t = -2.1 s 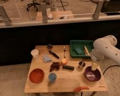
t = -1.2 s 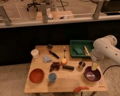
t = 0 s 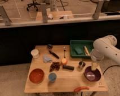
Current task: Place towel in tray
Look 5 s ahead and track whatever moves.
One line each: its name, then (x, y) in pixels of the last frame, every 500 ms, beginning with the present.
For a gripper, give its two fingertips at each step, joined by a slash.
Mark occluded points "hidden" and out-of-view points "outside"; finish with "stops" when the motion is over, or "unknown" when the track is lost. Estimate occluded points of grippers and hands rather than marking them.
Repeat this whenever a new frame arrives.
robot's right gripper: (93, 70)/(89, 56) (85, 67)/(81, 54) (71, 63)/(67, 51) (70, 63)/(66, 51) (68, 61)/(64, 50) (61, 57)/(58, 47) (59, 57)/(56, 47) (58, 57)/(55, 47) (54, 59)/(51, 49) (50, 60)/(47, 50) (50, 62)/(46, 52)

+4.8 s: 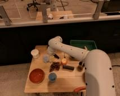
light blue-grey towel: (47, 59) (47, 59) (47, 59) (47, 59) (48, 59) (48, 59) (48, 59) (48, 57) (49, 57) (51, 54) (58, 51)
robot's right gripper: (50, 61)/(47, 52) (49, 63)/(45, 53) (48, 64)/(44, 55) (48, 65)/(44, 56) (48, 65)/(45, 56) (48, 63)/(46, 58) (47, 61)/(47, 60) (47, 58)/(47, 58) (48, 57)/(47, 57) (50, 55)/(50, 55) (57, 51)/(57, 50)

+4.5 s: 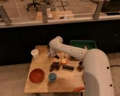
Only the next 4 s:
light blue-grey towel: (51, 54) (58, 51) (64, 47) (68, 45) (71, 44) (73, 43) (76, 43) (77, 43) (76, 44)
robot's right gripper: (50, 55)/(50, 55) (57, 51)/(57, 50) (65, 47)/(65, 47) (66, 47)/(66, 46) (67, 47)/(67, 46) (73, 44)/(73, 44) (78, 45)/(79, 42) (75, 47)/(80, 40) (75, 47)/(80, 40)

